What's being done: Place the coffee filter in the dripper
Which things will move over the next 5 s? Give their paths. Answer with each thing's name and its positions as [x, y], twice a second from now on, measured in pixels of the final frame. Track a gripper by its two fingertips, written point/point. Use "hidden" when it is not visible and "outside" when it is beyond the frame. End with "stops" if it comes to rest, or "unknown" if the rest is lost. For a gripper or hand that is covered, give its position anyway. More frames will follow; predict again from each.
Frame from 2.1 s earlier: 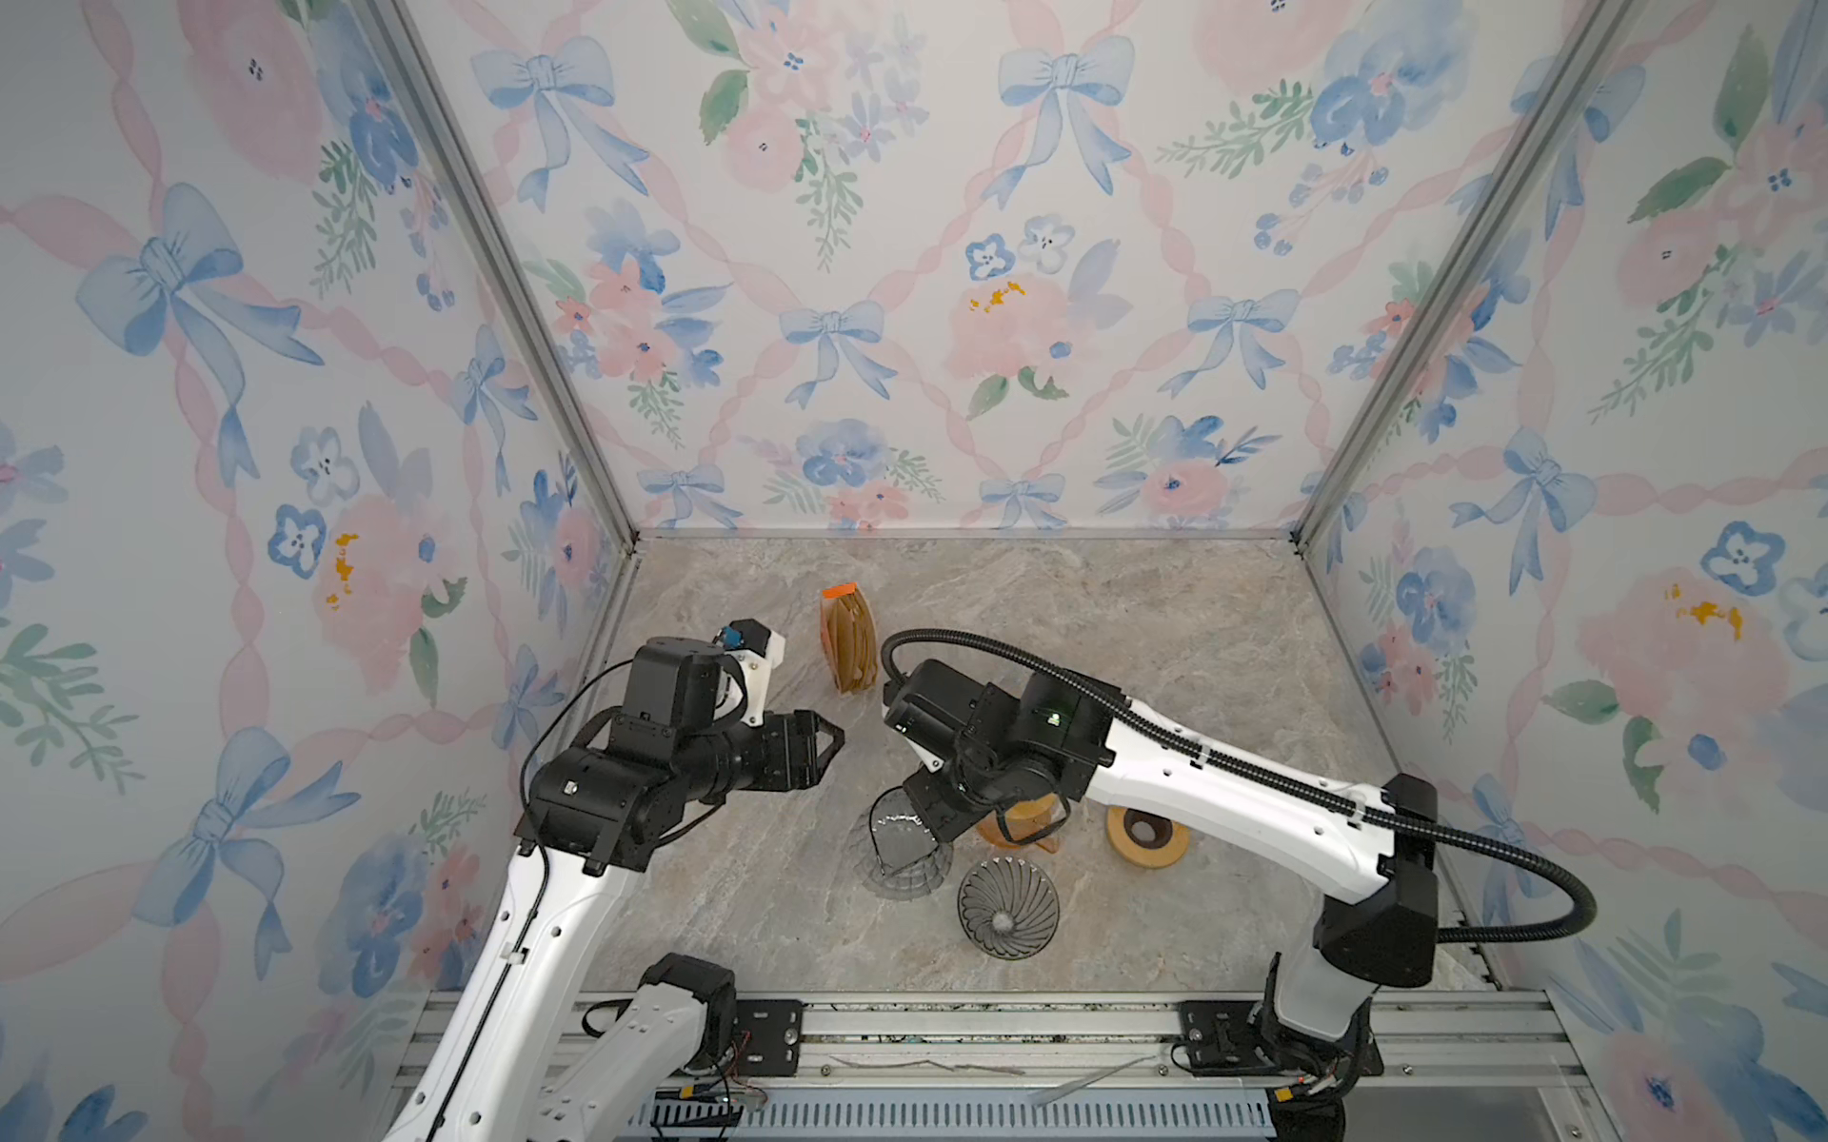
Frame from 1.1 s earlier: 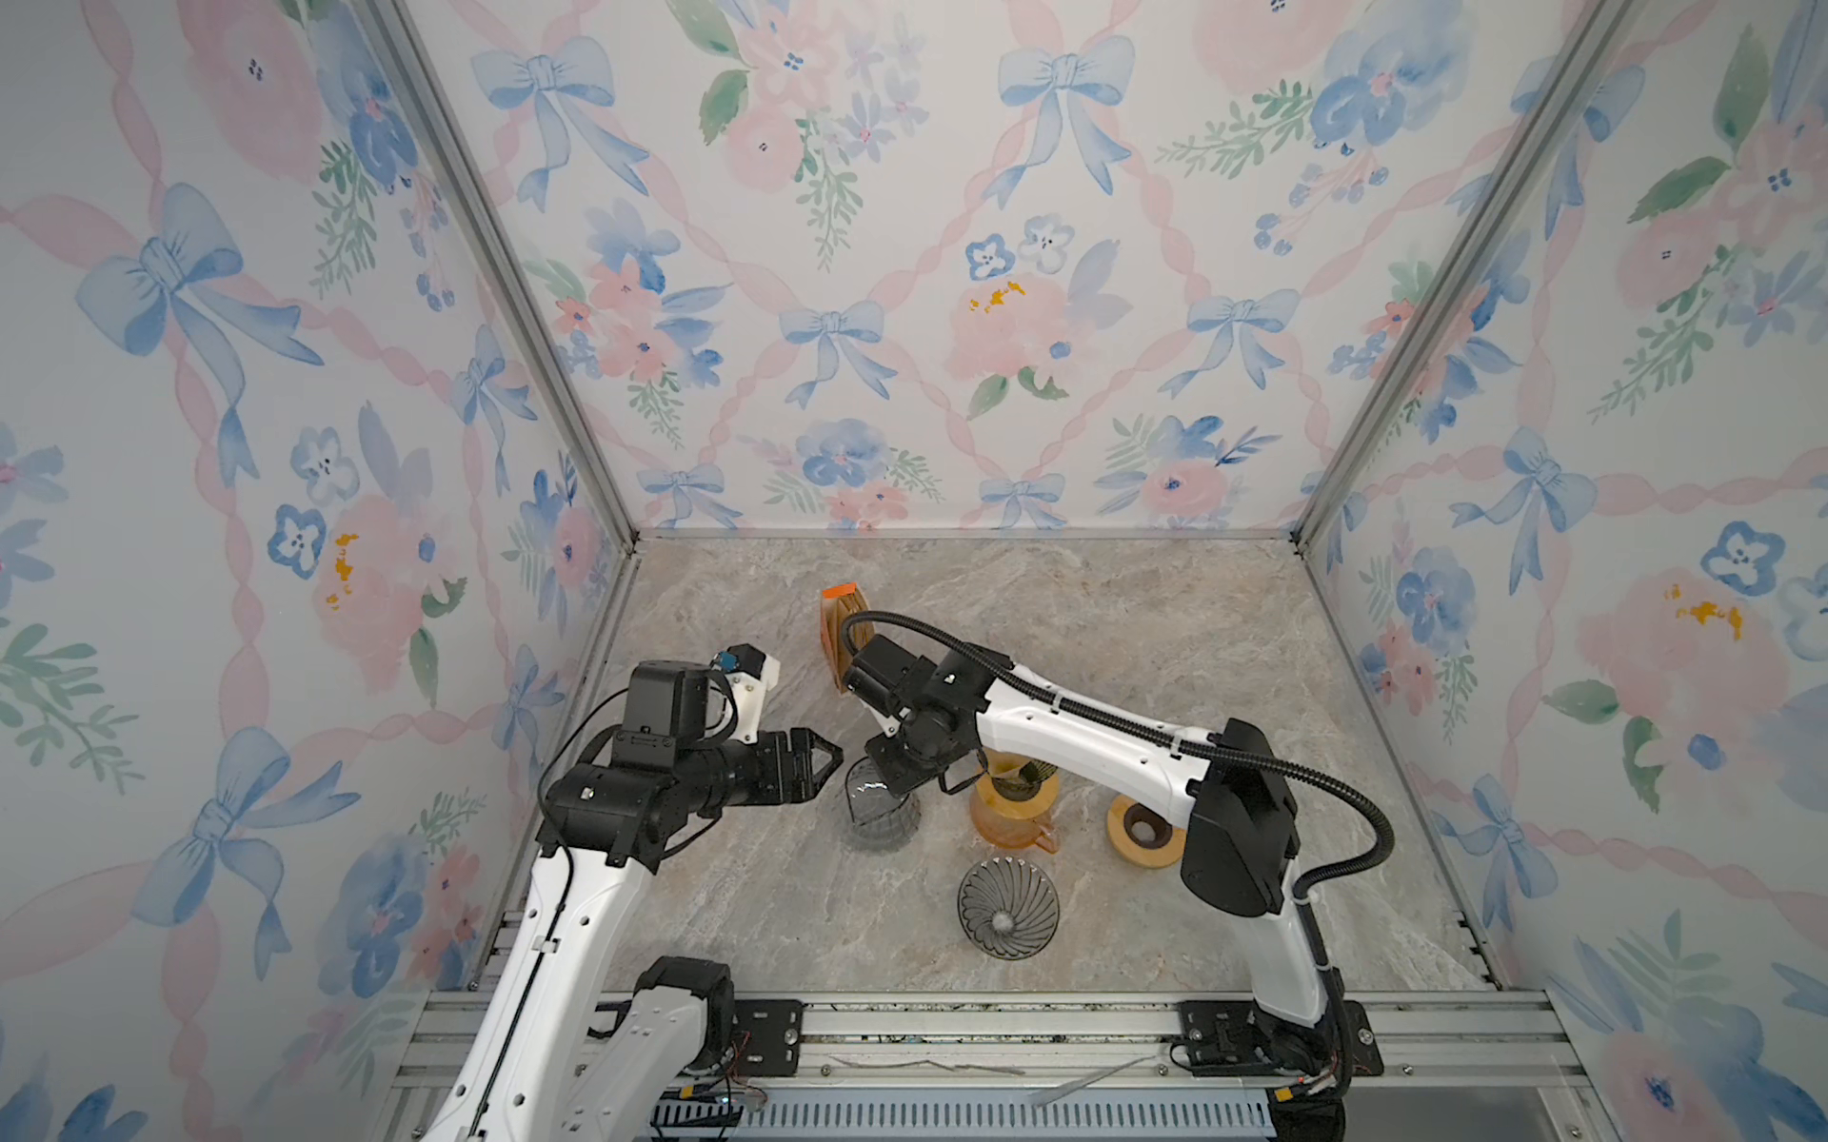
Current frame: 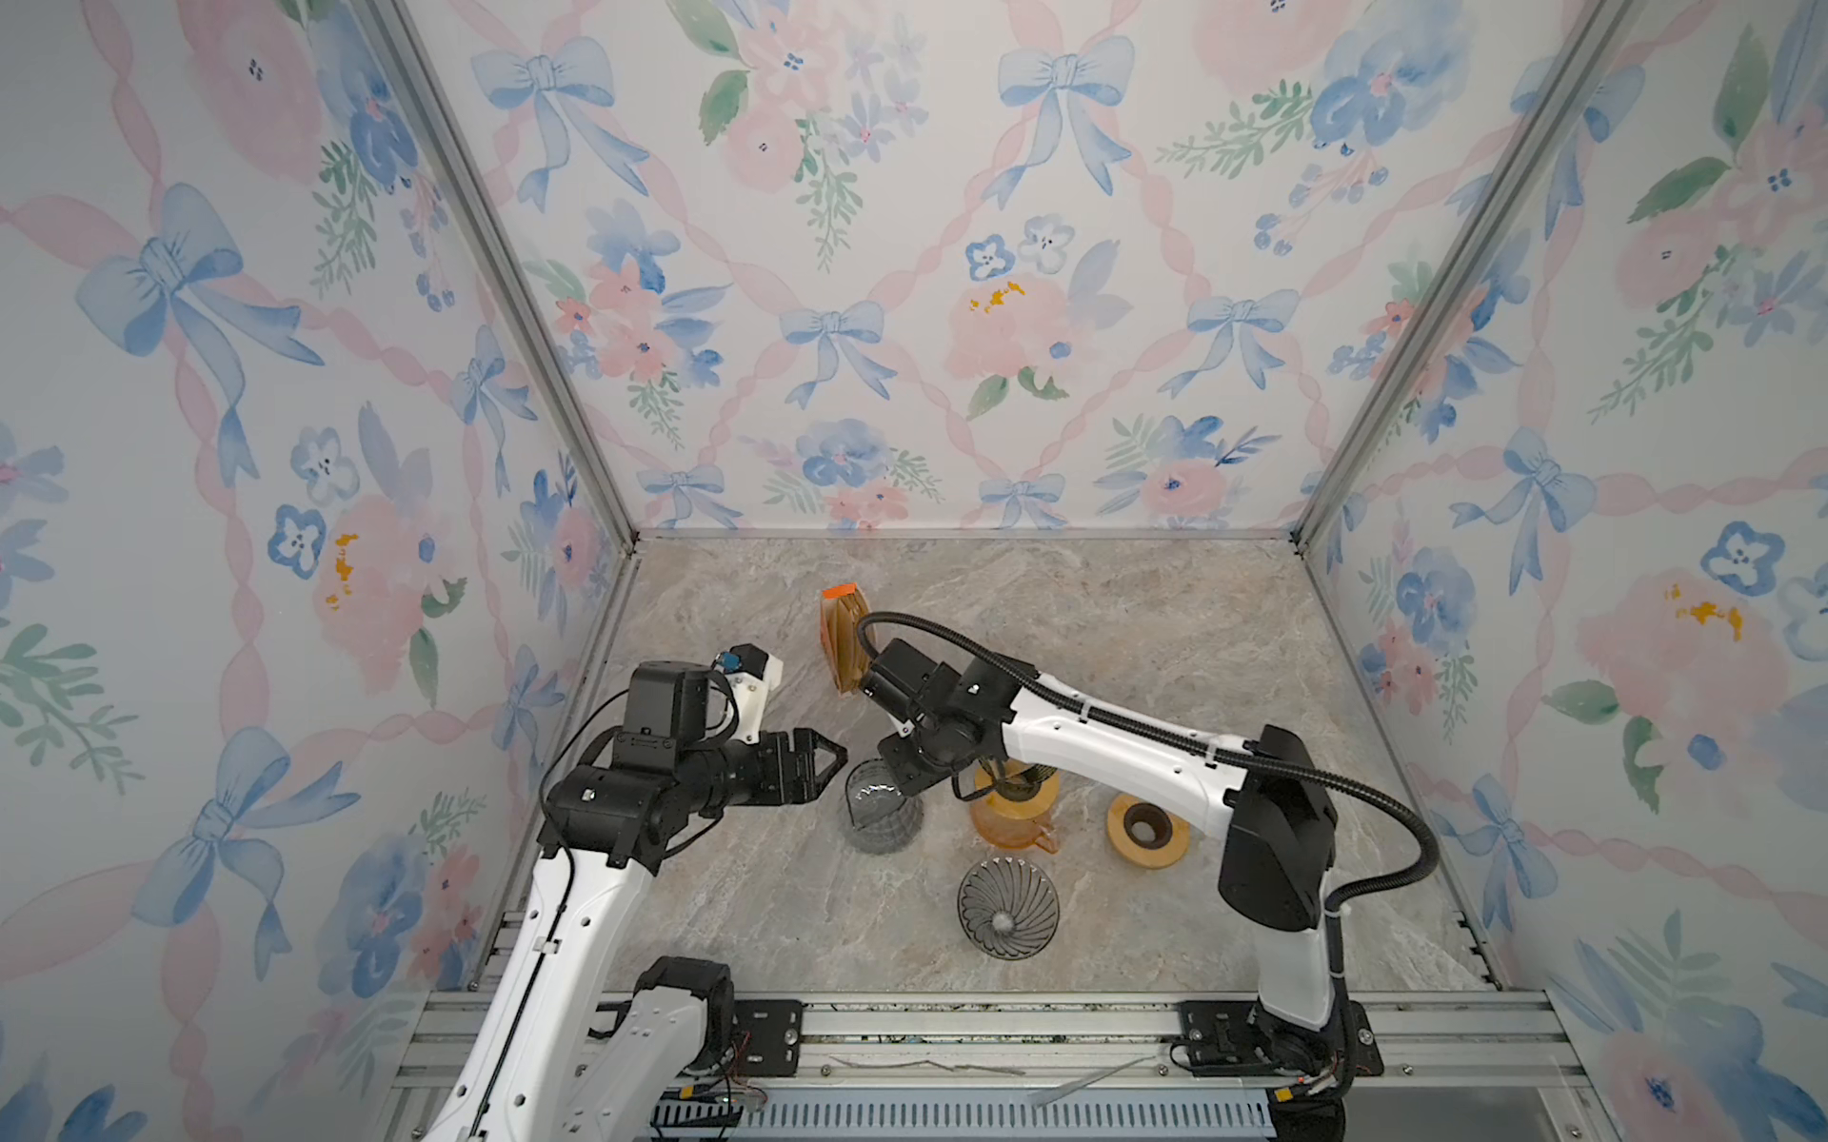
robot's left gripper: [793, 758]/[845, 755] [853, 745]/[902, 749] [925, 704]/[980, 709] [948, 705]/[1003, 713] [941, 718]/[998, 728] stops
robot's right gripper: [896, 774]/[922, 759] [946, 716]/[991, 698] [1038, 704]/[1094, 695] [1039, 739]/[1093, 729] [1042, 755]/[1096, 744] [1040, 762]/[1093, 752] [1042, 756]/[1095, 747] [1037, 751]/[1091, 744] [1042, 765]/[1096, 759] [1043, 751]/[1097, 746] [1042, 745]/[1096, 742]

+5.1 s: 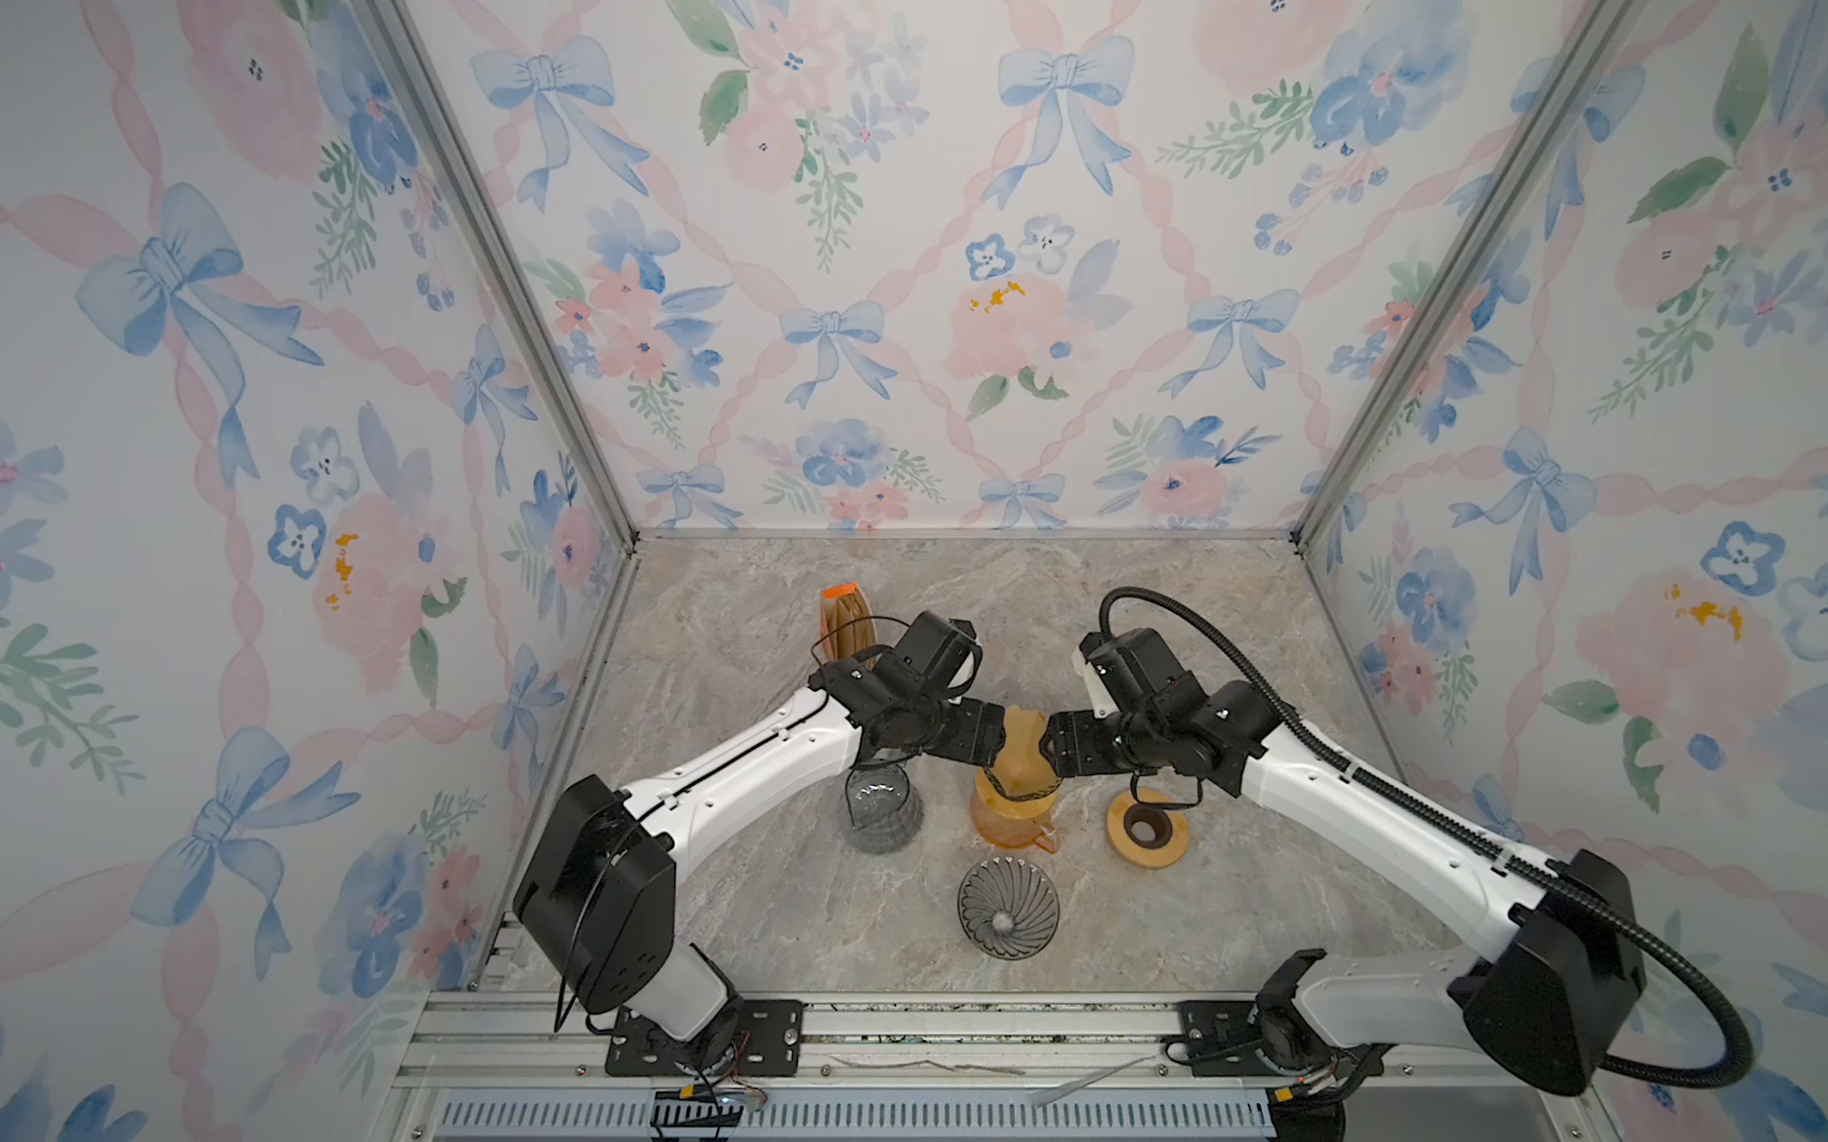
robot's right gripper: [1042, 747]/[1095, 743] [1044, 748]/[1098, 743] [1042, 750]/[1096, 744] [1058, 736]/[1110, 730] [1075, 780]/[1119, 771] [1109, 811]/[1158, 815] [1159, 819]/[1204, 848] [1160, 827]/[1197, 860] [1148, 828]/[1179, 858] [1149, 815]/[1172, 838] [1151, 799]/[1162, 809]

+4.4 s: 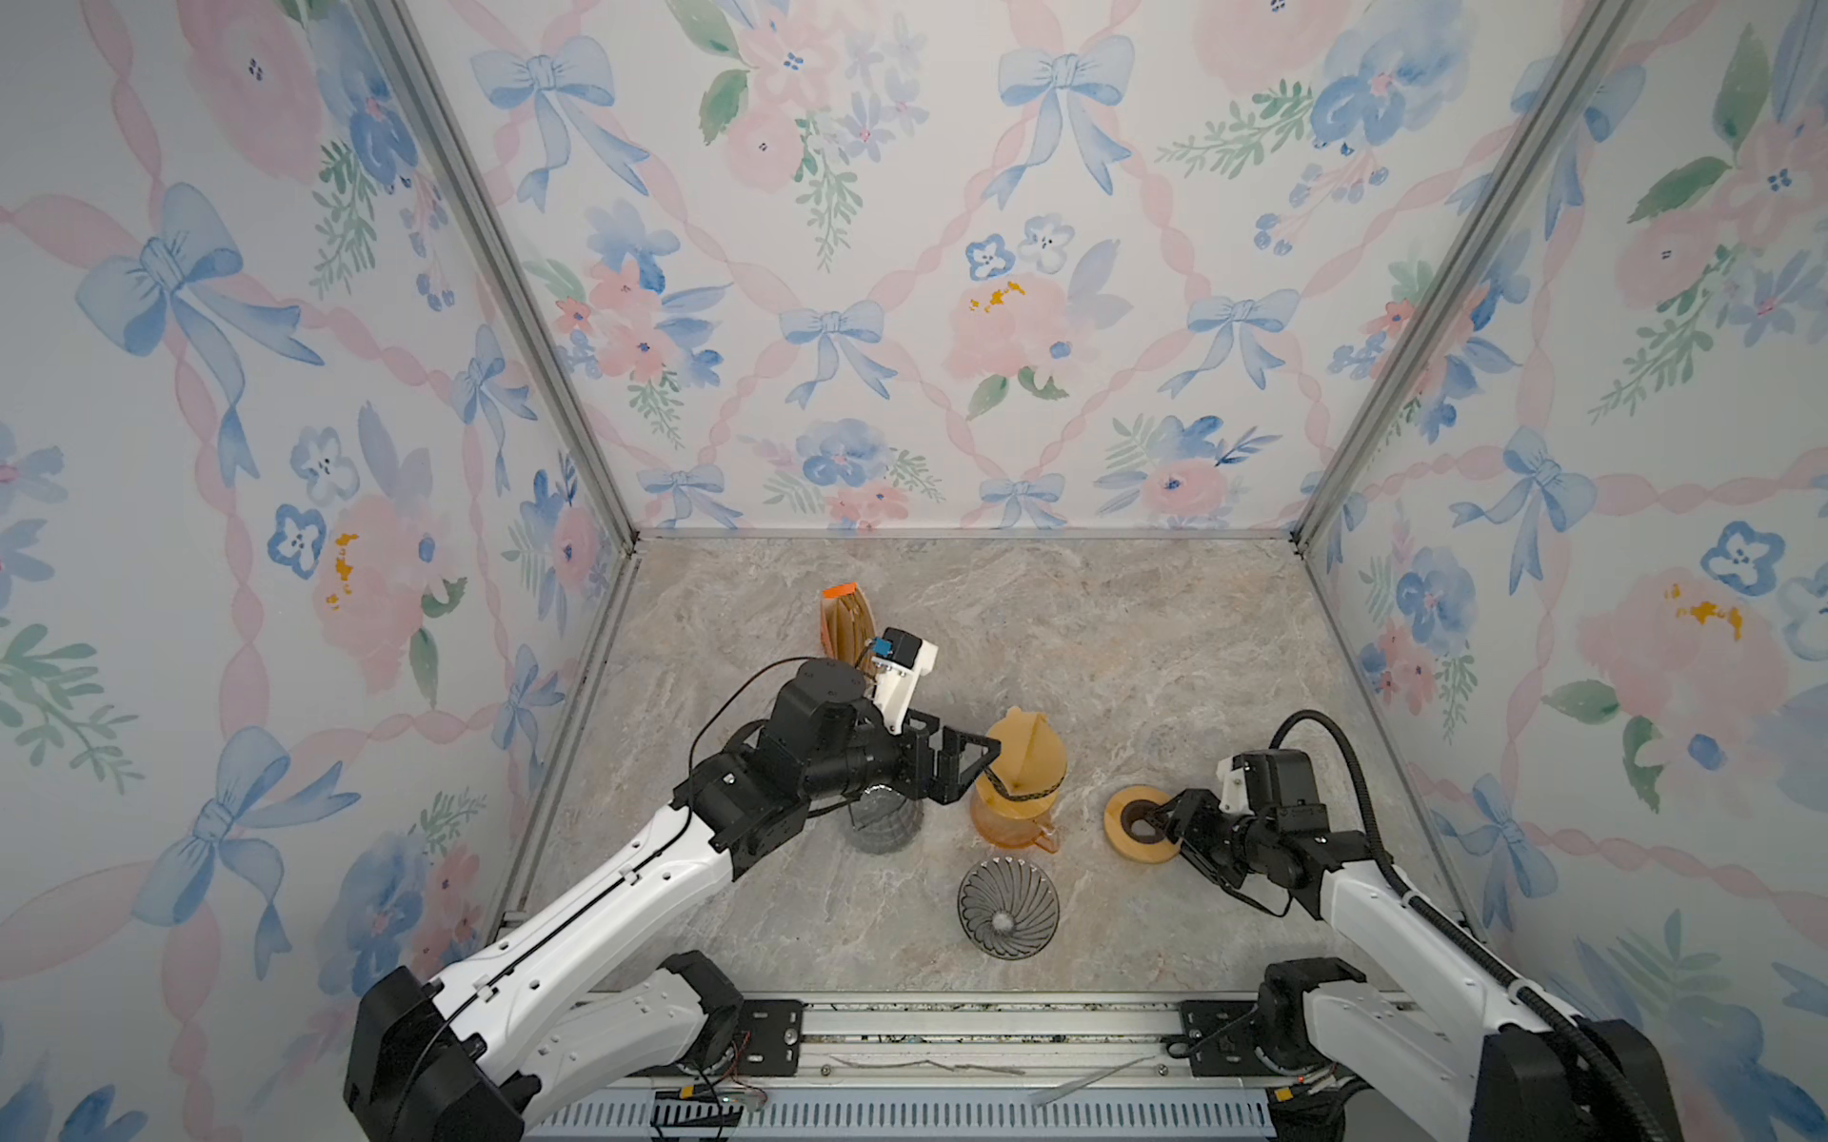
wooden dripper ring: [1142, 825] [1144, 812] [1145, 799] [1120, 756] [1089, 706] [1057, 655] [1032, 648] [1008, 651] [1005, 654] [951, 674] [905, 728]
robot's left gripper: [940, 724]/[997, 747] [943, 723]/[1000, 746] [943, 725]/[1001, 745] [958, 721]/[1010, 737] [964, 696]/[1002, 704] [962, 675]/[983, 676] [972, 665]/[979, 664] [974, 655]/[975, 653] [970, 654]/[971, 653] [918, 675]/[919, 673] [876, 726]/[877, 722]
robot's right gripper: [1147, 817]/[1172, 842] [1151, 806]/[1164, 819] [1155, 783]/[1162, 789] [1182, 719]/[1189, 724] [1142, 662]/[1147, 665] [1087, 631]/[1088, 633] [1047, 632]/[1047, 634] [1038, 633]/[1037, 635] [1030, 636]/[1028, 639] [1031, 662]/[1044, 667] [1015, 752]/[1059, 732]

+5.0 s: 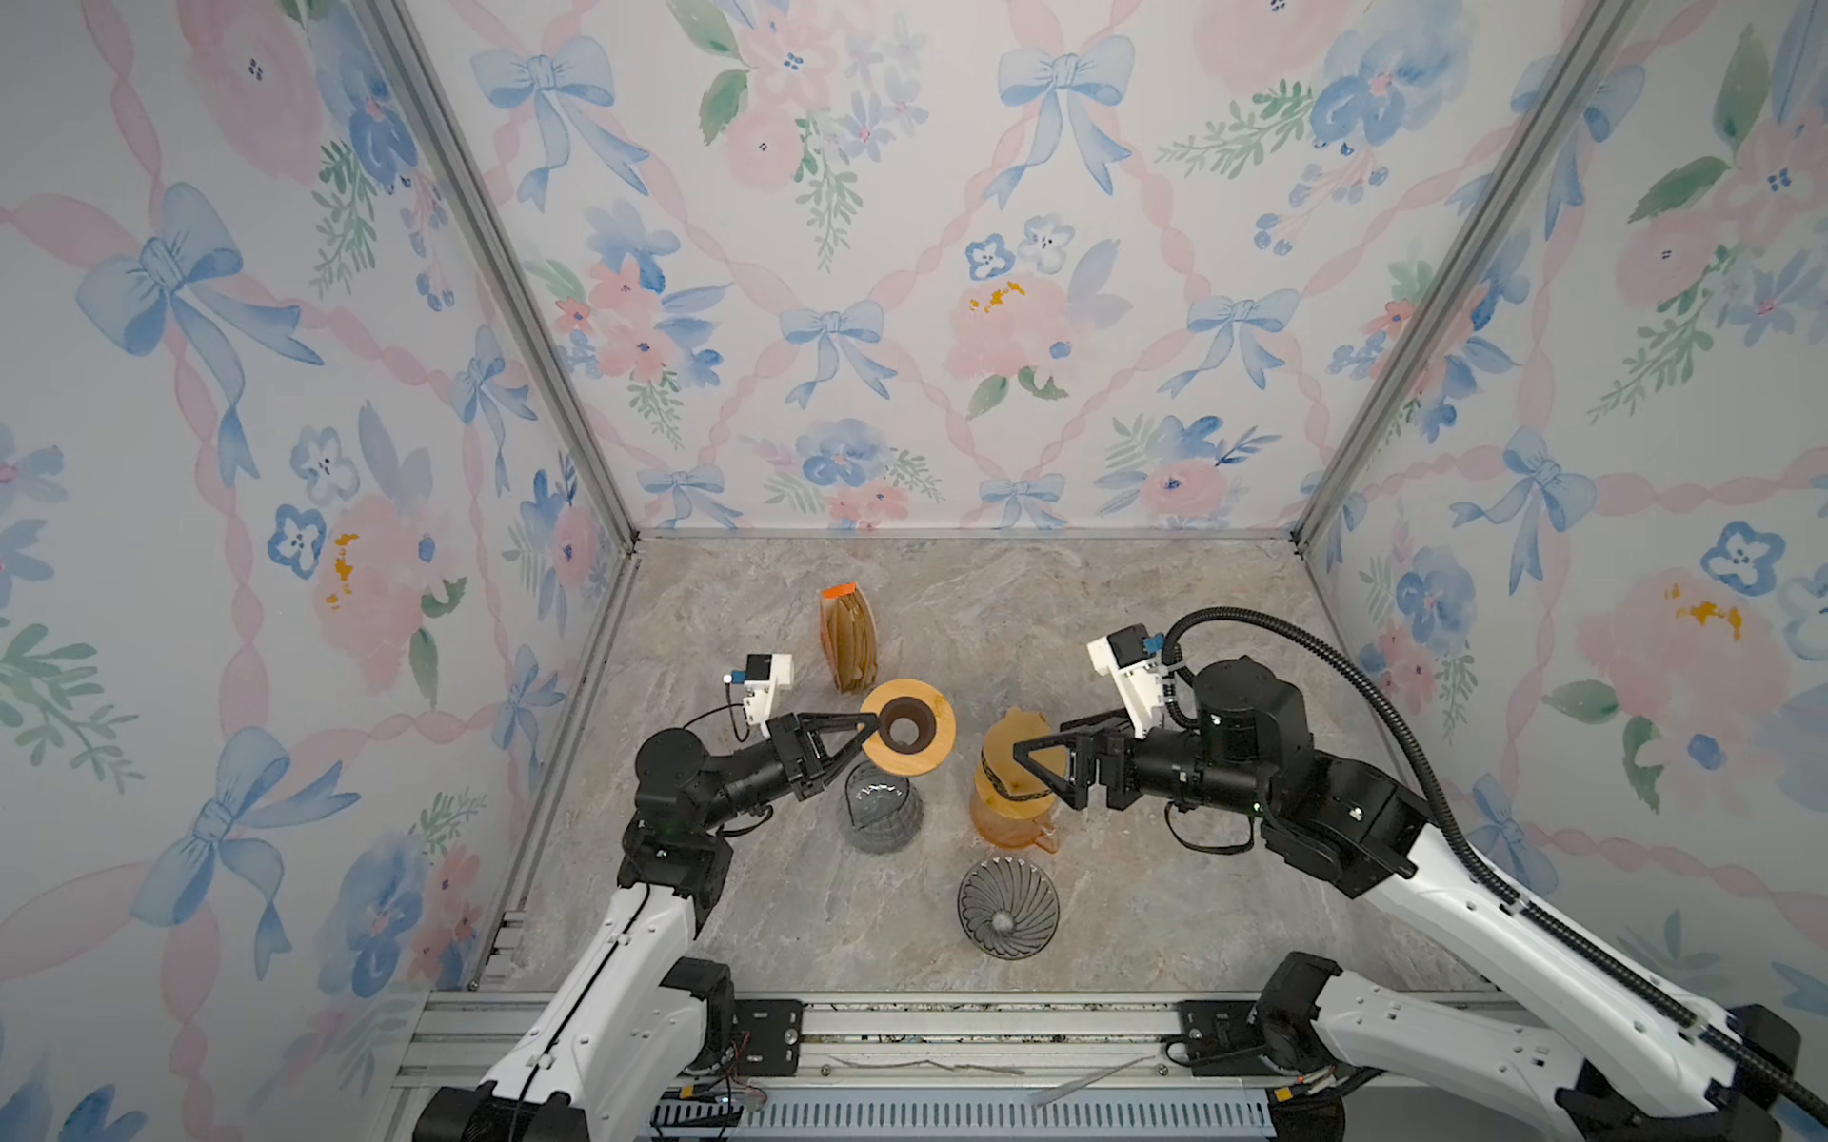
wooden dripper ring: [905, 728] [895, 747] [885, 767] [883, 780] [881, 784] [880, 785] [880, 785] [880, 785] [880, 785] hidden [880, 785]
robot's left gripper: [876, 726]/[877, 722] [864, 759]/[865, 754] [855, 771]/[856, 764] [854, 778]/[856, 771] [849, 789]/[852, 777] [829, 775]/[838, 760] [819, 783]/[830, 766] [840, 769]/[857, 756] [904, 773]/[932, 772] [937, 844]/[970, 858] [939, 871]/[975, 887]
robot's right gripper: [1015, 752]/[1059, 732] [985, 792]/[1040, 753] [982, 782]/[1040, 743] [985, 788]/[1044, 749] [984, 789]/[1043, 749] [985, 787]/[1045, 748] [993, 786]/[1054, 747] [1019, 797]/[1082, 767] [1055, 831]/[1121, 806] [1063, 851]/[1128, 824] [1068, 853]/[1132, 827]

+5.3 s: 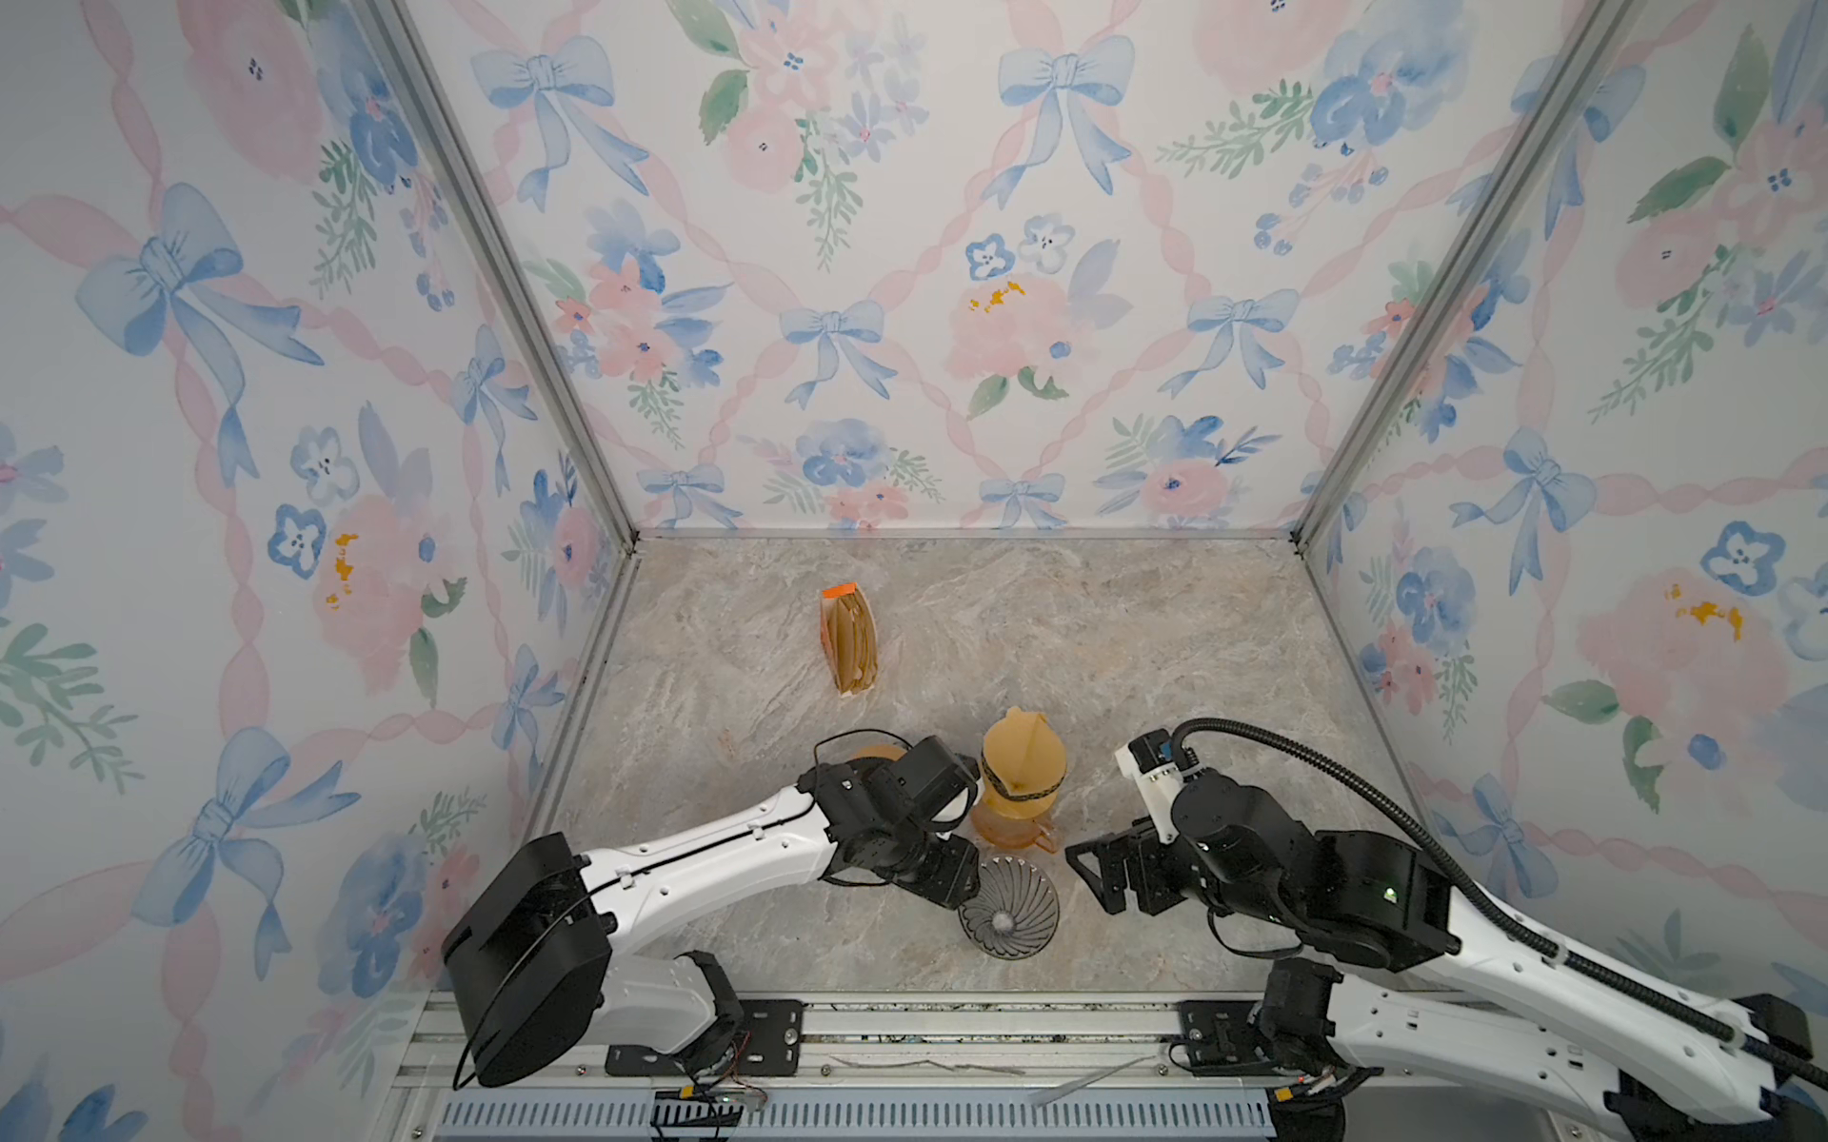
ribbed glass dripper: [1005, 908] [1005, 908] [1005, 908] [1004, 908] [1000, 907] [986, 903] [951, 855] [911, 795] [879, 750] [878, 761] [876, 766]
robot's left gripper: [944, 878]/[977, 892] [955, 880]/[982, 889] [955, 890]/[976, 895] [960, 892]/[976, 897] [965, 892]/[972, 894] [950, 893]/[954, 895] [920, 806]/[925, 805] [863, 751]/[867, 749] [840, 752]/[843, 751] [840, 764]/[843, 763] [838, 767]/[843, 765]
robot's right gripper: [1068, 856]/[1132, 829] [1070, 859]/[1134, 832] [1071, 861]/[1135, 834] [1071, 862]/[1135, 835] [1070, 861]/[1134, 834] [1070, 859]/[1133, 832] [1042, 828]/[1100, 796] [1004, 808]/[1064, 774] [979, 804]/[1040, 769] [970, 802]/[1030, 767] [954, 798]/[1014, 763]

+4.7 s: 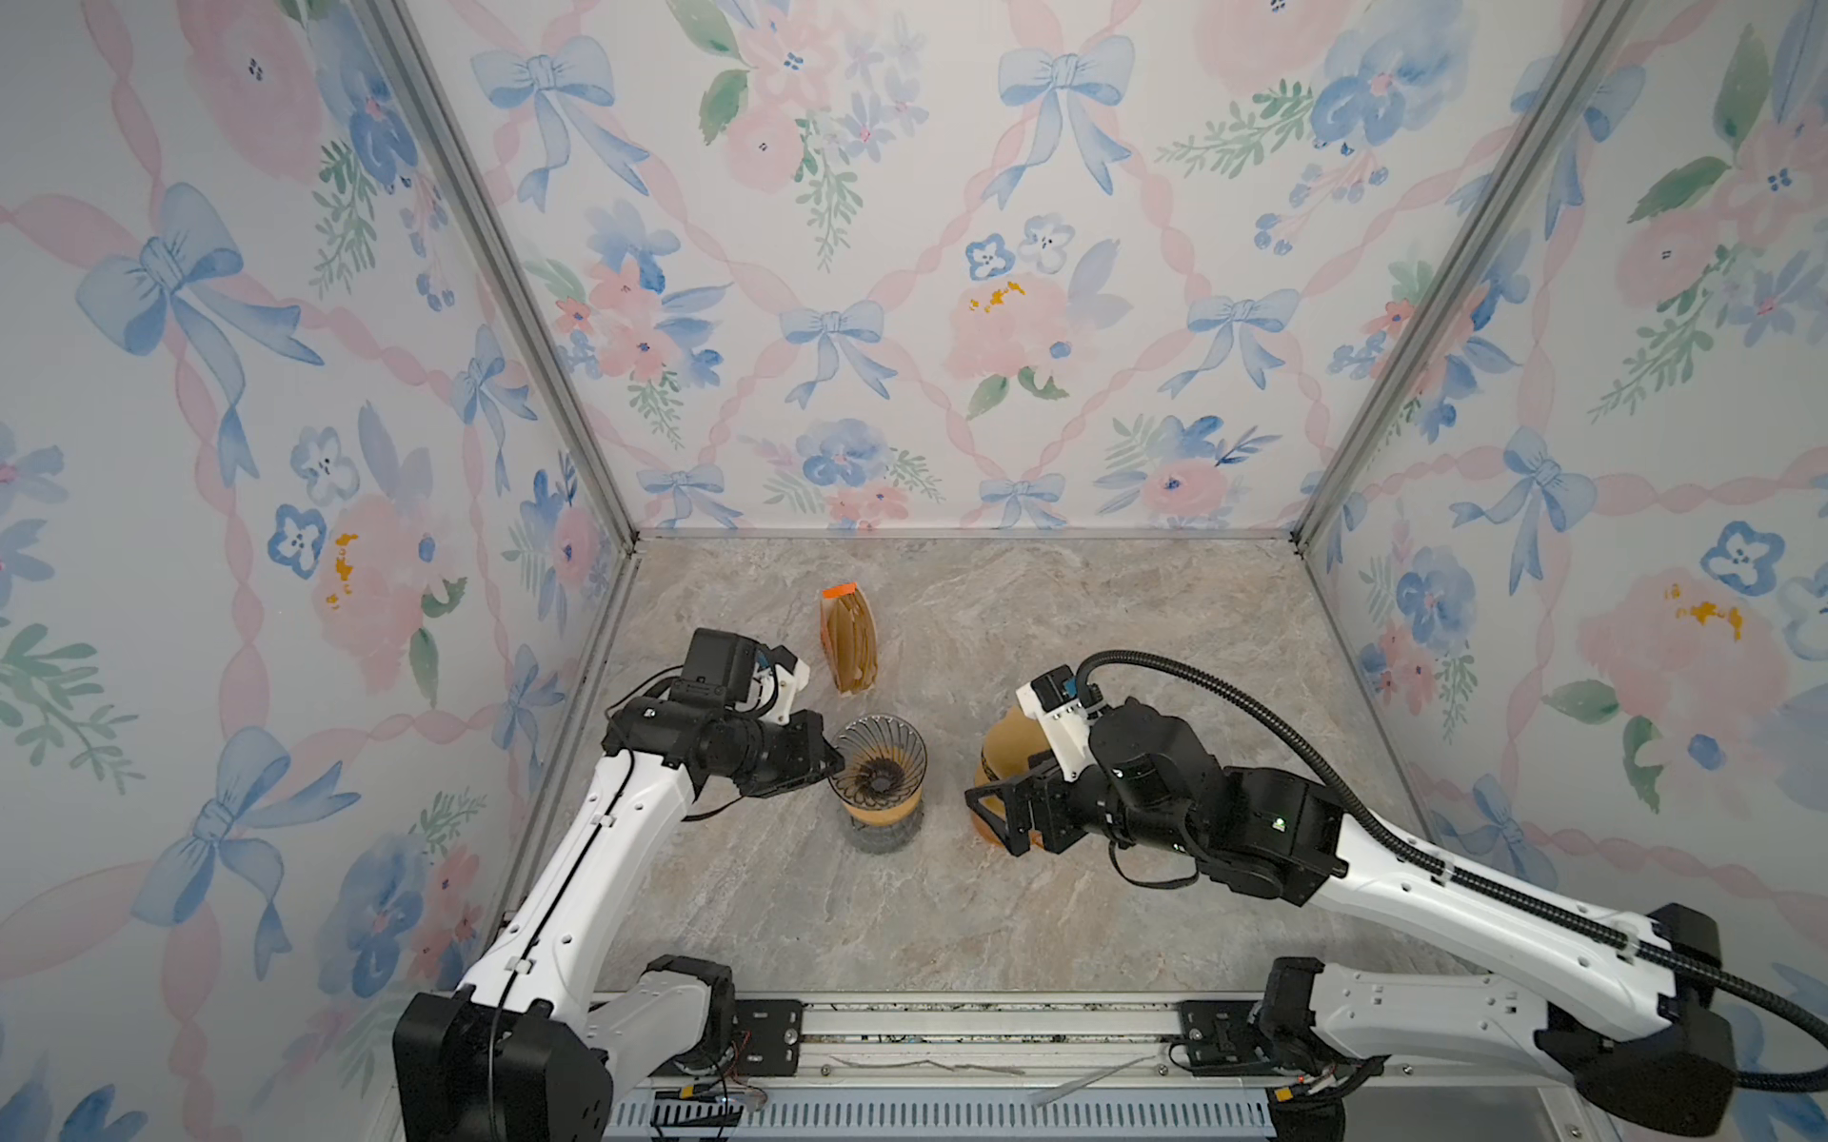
robot's left gripper: [839, 765]/[843, 764] [836, 766]/[841, 764] [831, 769]/[846, 764] [816, 754]/[846, 746] [820, 737]/[848, 734] [827, 729]/[853, 727] stops
robot's right gripper: [967, 799]/[1027, 764] [951, 800]/[1010, 765] [949, 799]/[1008, 763] [926, 758]/[978, 734] [899, 739]/[931, 727] [901, 733]/[923, 725] stops

